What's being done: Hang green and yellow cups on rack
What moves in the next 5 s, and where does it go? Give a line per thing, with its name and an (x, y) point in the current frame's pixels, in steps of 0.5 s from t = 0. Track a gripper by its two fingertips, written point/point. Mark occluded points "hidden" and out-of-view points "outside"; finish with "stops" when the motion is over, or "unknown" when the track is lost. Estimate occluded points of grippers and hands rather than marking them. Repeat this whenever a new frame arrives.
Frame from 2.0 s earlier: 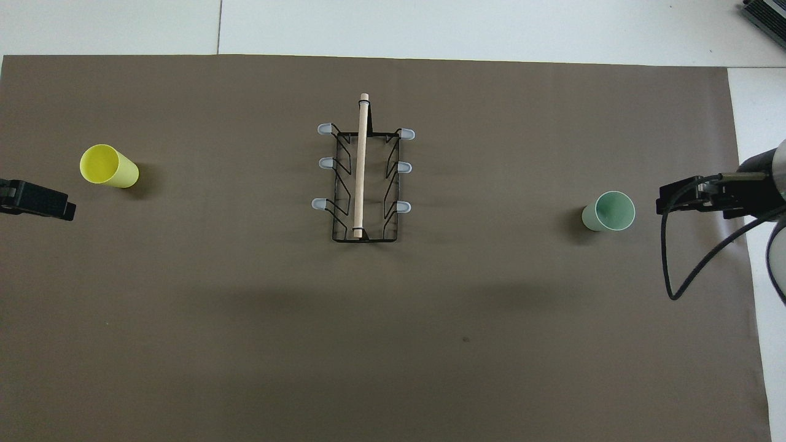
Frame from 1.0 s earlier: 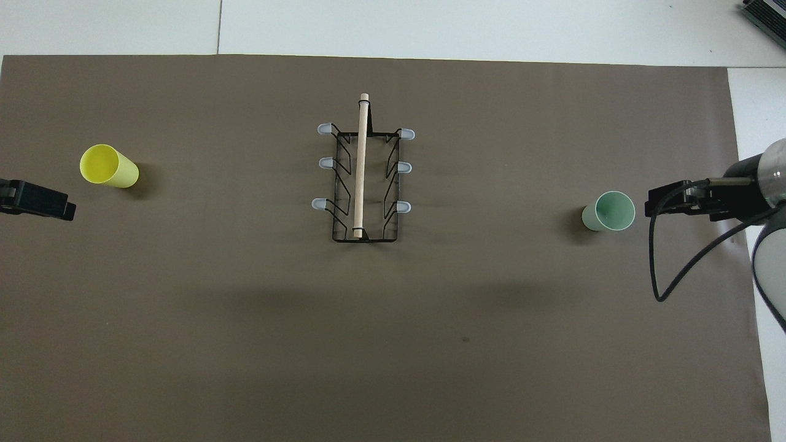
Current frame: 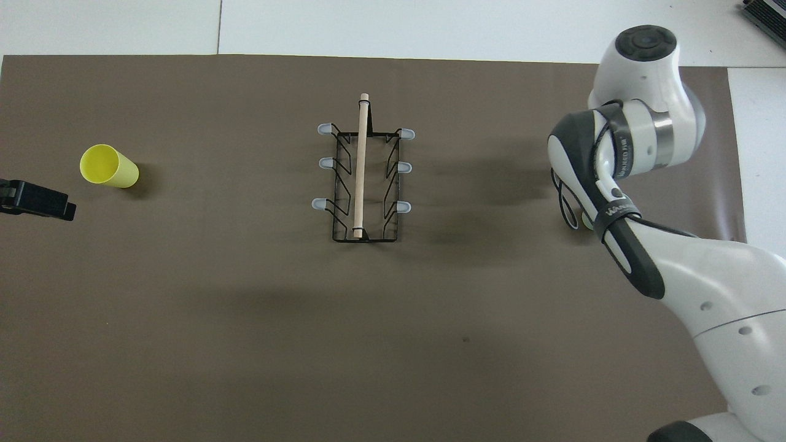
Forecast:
green cup: hidden (608, 211) (608, 211) (610, 211) (612, 212) (615, 214) (616, 214) (602, 203) hidden (610, 169) (603, 153)
robot's right gripper: (612, 155)/(573, 175) (596, 167)/(574, 202) (600, 182)/(590, 222) (598, 187)/(594, 228) (602, 192)/(602, 233) (610, 196)/(613, 234) (612, 192)/(614, 222) (595, 184)/(589, 216) (613, 177)/(598, 208) (608, 157)/(587, 183) (588, 121)/(568, 143)

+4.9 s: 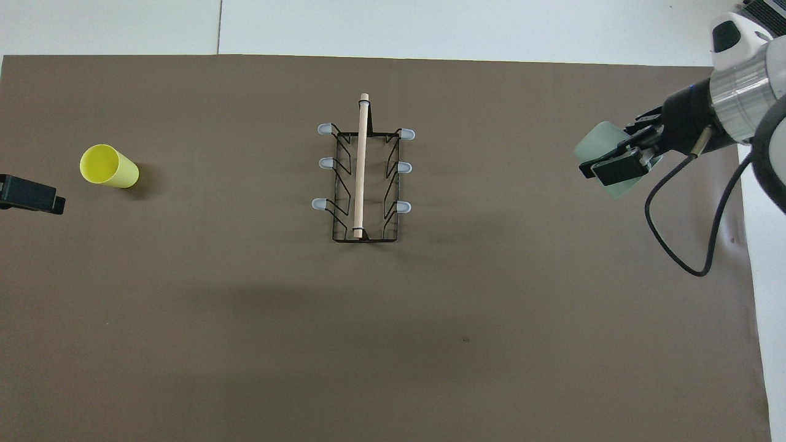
green cup: (610, 158) (572, 128) (532, 158) (449, 185) (424, 191) (418, 193) (404, 202) (402, 199) (399, 195) (395, 198) (394, 201)
robot's left gripper: (56, 204)/outside (59, 177)/(0, 181) (36, 155)/outside (50, 186)/outside (53, 158)/(11, 188) (44, 136)/(26, 181) (44, 129)/(42, 174) (66, 126)/(75, 168) (89, 145)/(100, 184) (96, 156)/(107, 197) (117, 157)/(133, 195)
robot's right gripper: (597, 130)/(576, 152) (555, 111)/(538, 133) (523, 139)/(505, 164) (445, 163)/(423, 189) (420, 168)/(395, 195) (411, 172)/(387, 199) (402, 179)/(379, 206) (401, 177)/(378, 205) (401, 168)/(376, 195) (400, 168)/(376, 195) (394, 181)/(371, 208)

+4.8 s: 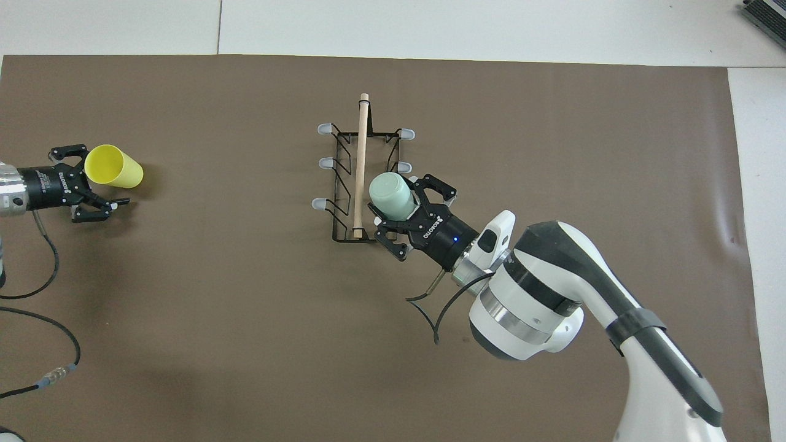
yellow cup: (113, 167) (109, 155) (104, 142) (102, 129) (125, 128) (163, 142) (199, 162) (238, 176) (263, 175) (273, 173) (287, 182)
robot's left gripper: (107, 159)/(121, 197) (124, 155)/(141, 192) (122, 148)/(136, 175) (106, 111)/(119, 144) (116, 103)/(123, 139) (166, 114)/(158, 149) (211, 137)/(189, 166) (246, 152)/(215, 173) (262, 143)/(234, 168) (280, 146)/(253, 171) (282, 153)/(257, 179)
robot's right gripper: (394, 176)/(370, 203) (396, 183)/(372, 211) (411, 172)/(377, 208) (472, 145)/(433, 185) (540, 105)/(505, 152) (574, 115)/(547, 164) (584, 133)/(557, 177) (620, 145)/(582, 181) (678, 165)/(625, 192) (721, 194)/(656, 207) (729, 198)/(662, 205)

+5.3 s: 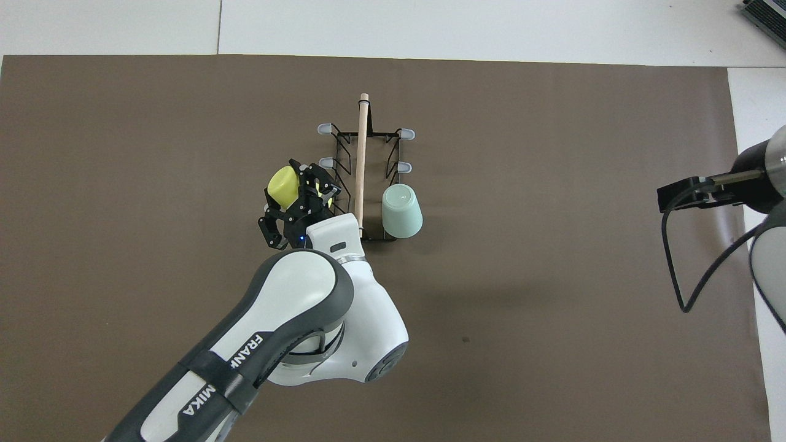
yellow cup: (296, 190) (307, 196) (321, 208) hidden (323, 209) stops
robot's left gripper: (290, 161)/(267, 187) (305, 168)/(282, 193) (315, 163)/(279, 199) (292, 154)/(244, 181) (256, 148)/(202, 162) (218, 156)/(161, 159) (171, 163)/(111, 161) (114, 190)/(49, 183) (80, 213)/(10, 203) (96, 222)/(28, 211) (90, 217)/(19, 209)
robot's right gripper: (732, 198)/(665, 204) (757, 212)/(689, 215) (754, 215)/(686, 218) (754, 215)/(686, 218) (754, 215)/(686, 218) (754, 215)/(686, 218) (754, 215)/(686, 218) (742, 218)/(678, 215) stops

